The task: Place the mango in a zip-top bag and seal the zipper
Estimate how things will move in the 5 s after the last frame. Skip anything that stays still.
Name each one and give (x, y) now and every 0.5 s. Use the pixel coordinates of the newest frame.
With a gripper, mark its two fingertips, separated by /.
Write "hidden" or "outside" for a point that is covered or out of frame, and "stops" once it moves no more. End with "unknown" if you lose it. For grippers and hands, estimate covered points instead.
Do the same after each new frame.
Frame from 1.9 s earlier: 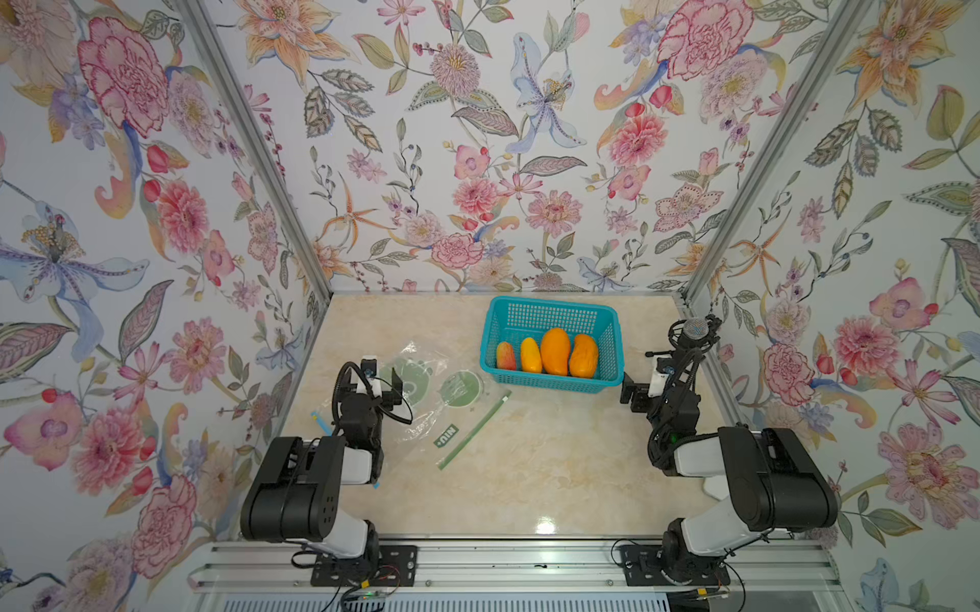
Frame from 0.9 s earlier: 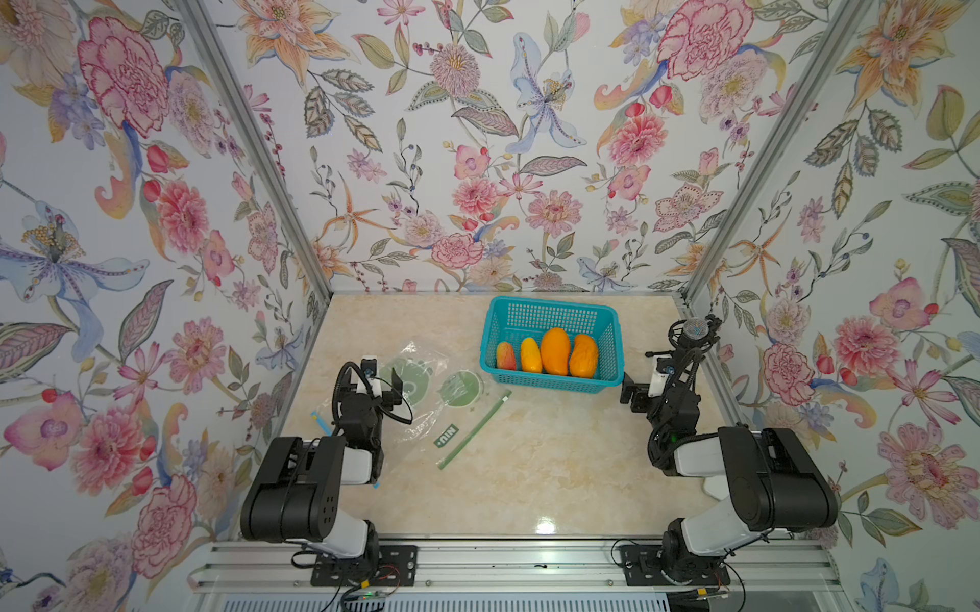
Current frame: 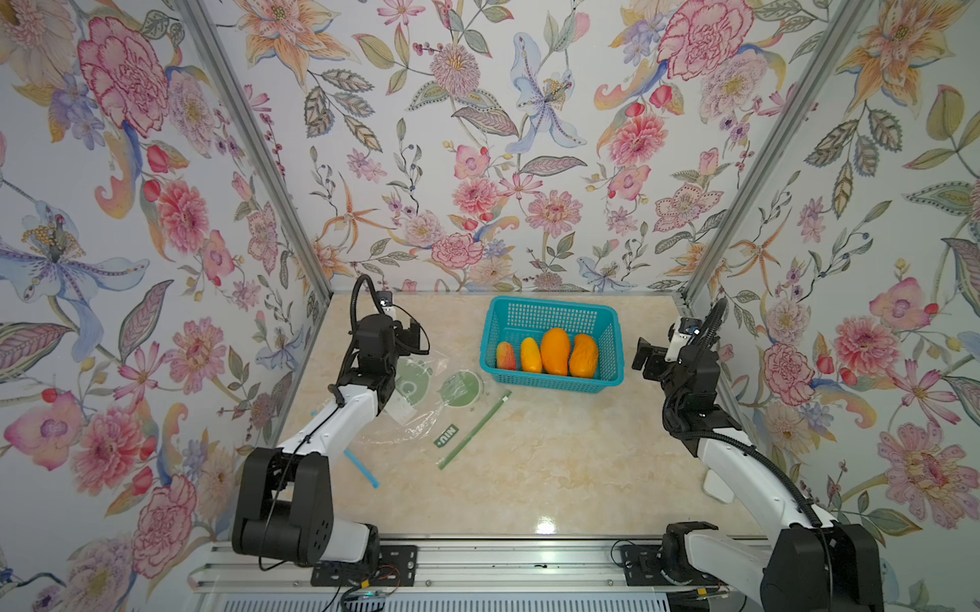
clear zip-top bag with blue zipper: (386, 416) (386, 416) (393, 407) (406, 391) (419, 376) (430, 365) (447, 357) (472, 355) (498, 353) stops
robot's left gripper: (371, 321)/(410, 321) (393, 333)/(422, 335) (397, 343)/(422, 342) (411, 344)/(411, 344) (402, 298)/(402, 298) (402, 291)/(402, 291) (406, 294)/(406, 294) (382, 325)/(410, 301) (445, 375)/(483, 392) (480, 384)/(511, 414) (490, 386)/(520, 418)
robot's right gripper: (642, 340)/(684, 348) (618, 348)/(660, 352) (571, 349)/(612, 346) (518, 359)/(555, 351) (489, 370)/(517, 364) (463, 395)/(486, 378) (475, 387)/(476, 386) (510, 338)/(511, 338) (526, 322)/(526, 322) (513, 328)/(514, 329) (512, 329)/(513, 329)

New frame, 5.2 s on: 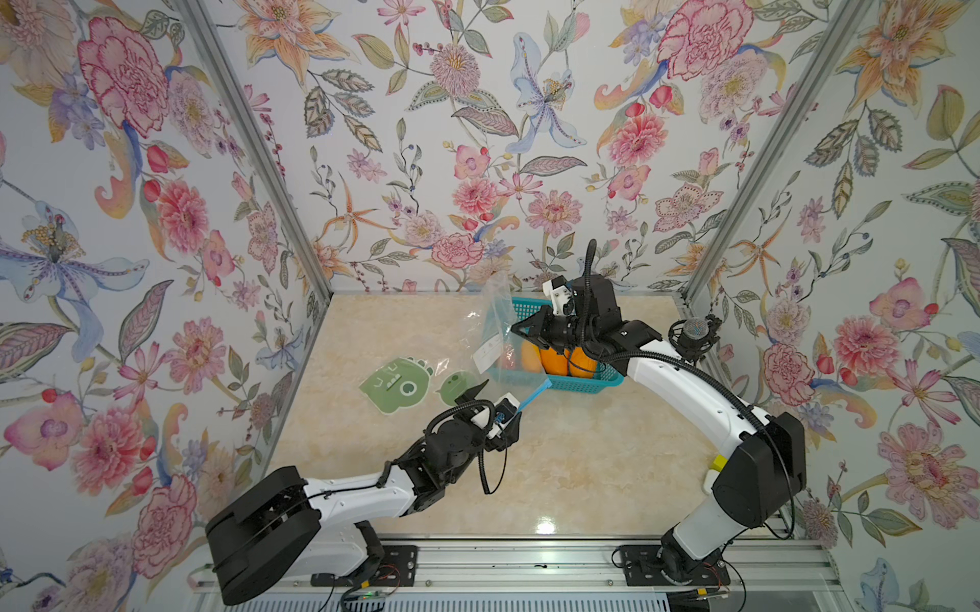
clear zip-top bag with blue zipper: (504, 349) (498, 347) (469, 348) (433, 346) (440, 357) (443, 361) (448, 360) (458, 358) (462, 358) (462, 356) (469, 352)
robot's left gripper: (490, 383)/(520, 413) (492, 384)/(509, 398) (481, 370)/(481, 370) (463, 343)/(463, 343) (482, 355)/(482, 355) (487, 356)/(487, 356) (485, 355)/(489, 357) (469, 351)/(484, 357) (473, 352)/(499, 363) (484, 358)/(491, 361) (465, 339)/(465, 339)
robot's right gripper: (512, 329)/(513, 329) (512, 329)/(513, 329) (497, 319)/(512, 326) (508, 327)/(525, 326) (484, 337)/(494, 335) (477, 337)/(482, 336) (476, 336)/(477, 336) (499, 333)/(500, 333) (499, 334)/(500, 334) (499, 335)/(499, 335) (522, 342)/(523, 342)

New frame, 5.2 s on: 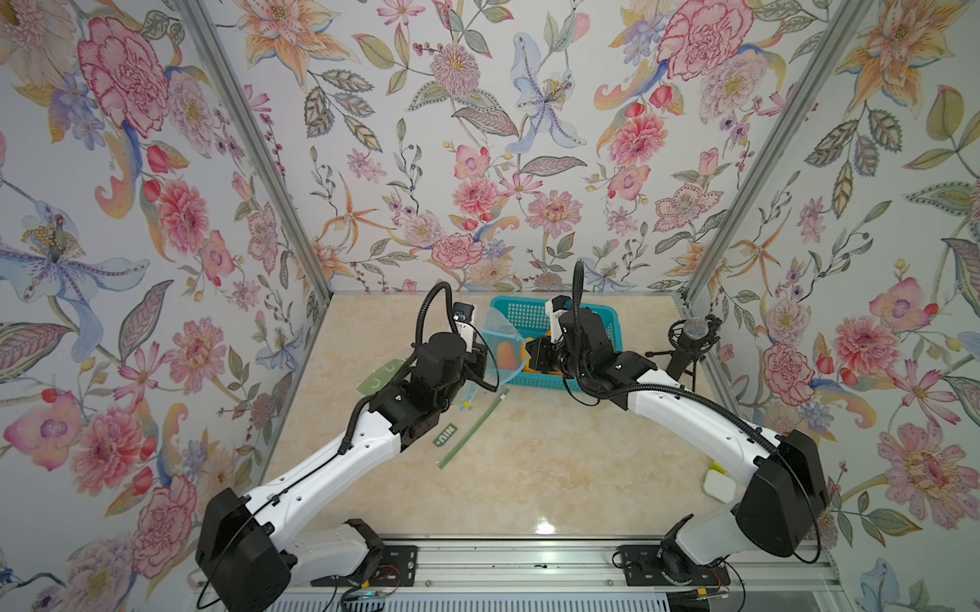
clear zip-top bag with blue zipper: (472, 350) (468, 337) (465, 334) (466, 331) (467, 327) (462, 331) stops
large orange mango: (556, 352) (556, 352) (556, 352) (556, 352) (556, 352) (555, 353) (554, 355) (555, 356) (557, 341) (520, 339) (494, 338)
robot's left gripper: (474, 334)/(474, 334) (461, 316)/(461, 316) (459, 325)/(459, 325) (478, 323)/(478, 323) (481, 313)/(481, 313) (477, 317)/(477, 317) stops
robot's right gripper: (528, 345)/(530, 345) (494, 337)/(524, 336) (483, 346)/(513, 347) (525, 333)/(543, 337) (527, 334)/(549, 338) (542, 344)/(568, 349) (543, 345)/(572, 349) (542, 349)/(565, 351) (544, 335)/(567, 338) (506, 329)/(519, 336) (478, 324)/(488, 330)

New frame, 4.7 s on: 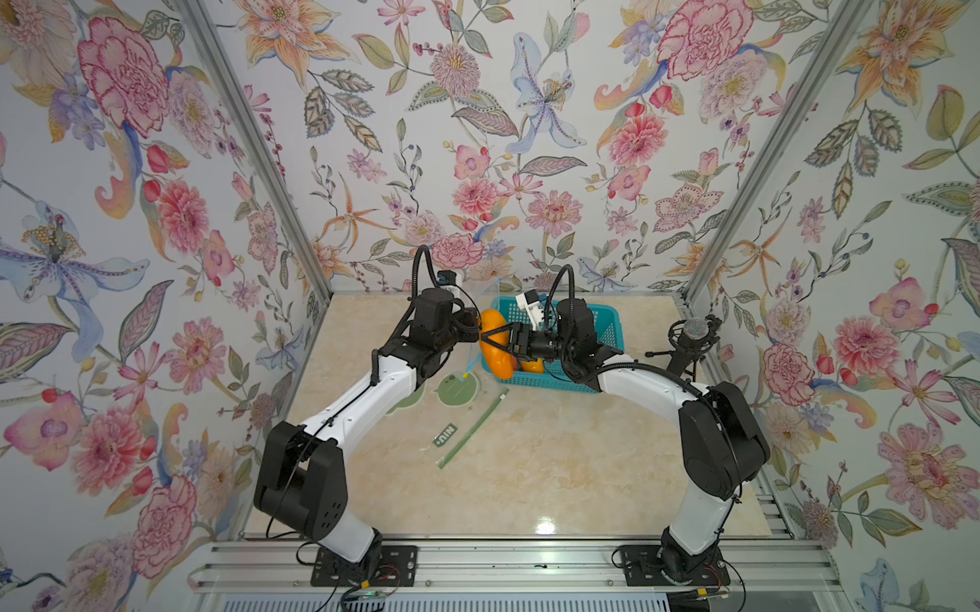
large orange mango: (496, 344) (492, 332) (499, 324) (473, 326) (462, 335) (456, 340) stops
yellow mango: (530, 356) (530, 356) (530, 356) (530, 356) (530, 356) (530, 356) (532, 356) (537, 356) (533, 315) (501, 323) (490, 328)
robot's right gripper: (484, 336)/(494, 342) (478, 323)/(492, 331) (483, 312)/(501, 320) (482, 313)/(509, 323) (531, 310)/(557, 320) (528, 355)/(553, 359) (521, 351)/(542, 353) (528, 358)/(543, 358) (523, 315)/(540, 316) (491, 323)/(507, 323) (479, 321)/(494, 322)

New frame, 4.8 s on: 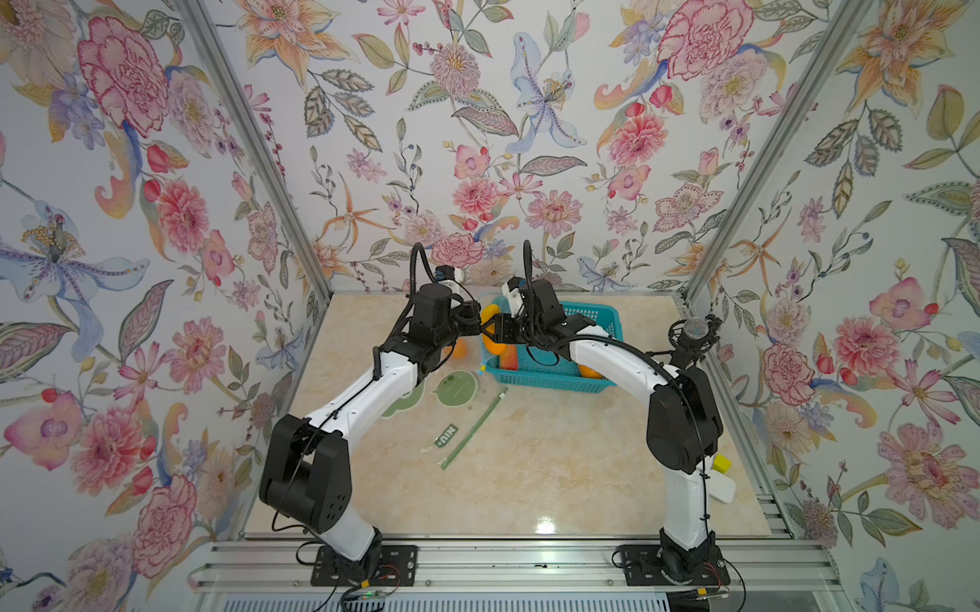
yellow mango: (493, 329) (484, 326) (469, 347) (476, 345) (469, 354) (466, 359) (465, 356) (461, 356) (459, 356) (460, 355) (465, 346)
robot's left gripper: (479, 306)/(479, 306) (480, 306)/(480, 306) (476, 308)/(476, 308) (469, 305)/(469, 305) (476, 319)/(476, 319) (481, 323)/(481, 323) (468, 343)/(484, 345) (450, 403)/(474, 416) (437, 389)/(465, 402) (448, 376)/(466, 384) (452, 361)/(452, 361)
robot's right gripper: (483, 328)/(498, 329) (469, 318)/(489, 319) (481, 324)/(506, 325) (513, 305)/(540, 310) (494, 291)/(518, 299) (496, 308)/(506, 312) (508, 310)/(509, 310) (510, 318)/(511, 318) (510, 318)/(511, 319) (509, 319)/(510, 319) (505, 304)/(506, 304)

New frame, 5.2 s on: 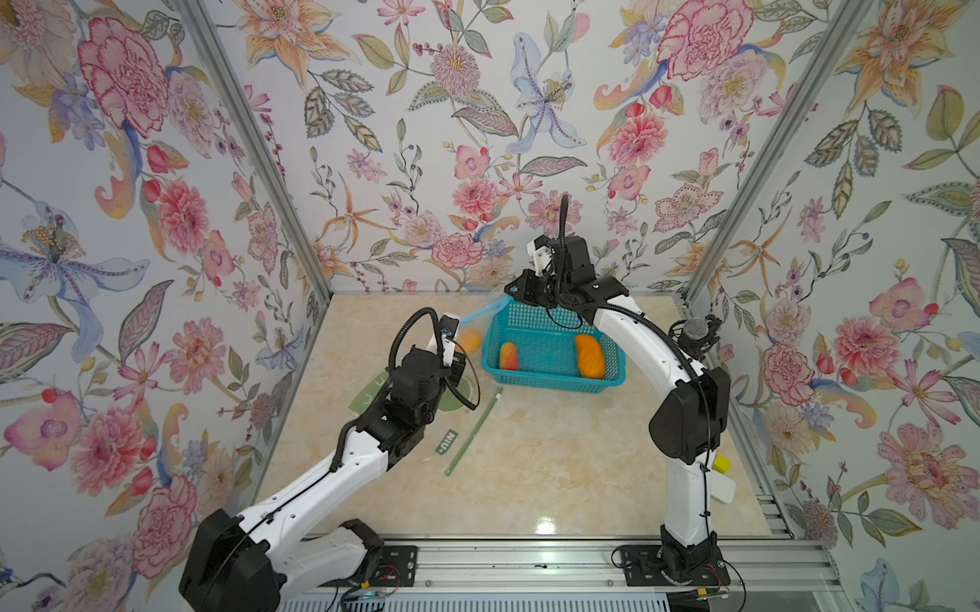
clear zip-top bag with blue zipper: (469, 327) (493, 321) (537, 356) (547, 371) (558, 390) (568, 412) (570, 419) (568, 415) stops
large orange mango: (452, 341) (464, 350) (502, 373) (508, 390) (520, 414) (541, 439) stops
yellow mango: (469, 341) (493, 347) (544, 384) (550, 404) (558, 427) (572, 442) (577, 447) (577, 442) stops
robot's left gripper: (449, 334)/(449, 334) (456, 293)/(456, 293) (498, 322)/(498, 322) (514, 324)/(514, 324) (521, 363)/(521, 363) (512, 375)/(530, 400) (510, 389)/(523, 414) (521, 376)/(525, 384) (514, 376)/(519, 385) (517, 382)/(517, 382) (519, 375)/(519, 375)
robot's right gripper: (506, 289)/(507, 289) (542, 270)/(543, 270) (585, 326)/(586, 326) (609, 341)/(610, 341) (618, 371)/(619, 372) (628, 384)/(629, 384) (627, 382)/(628, 382) (627, 375)/(628, 376) (628, 374)/(629, 375) (628, 374)/(629, 375) (608, 338)/(635, 336)

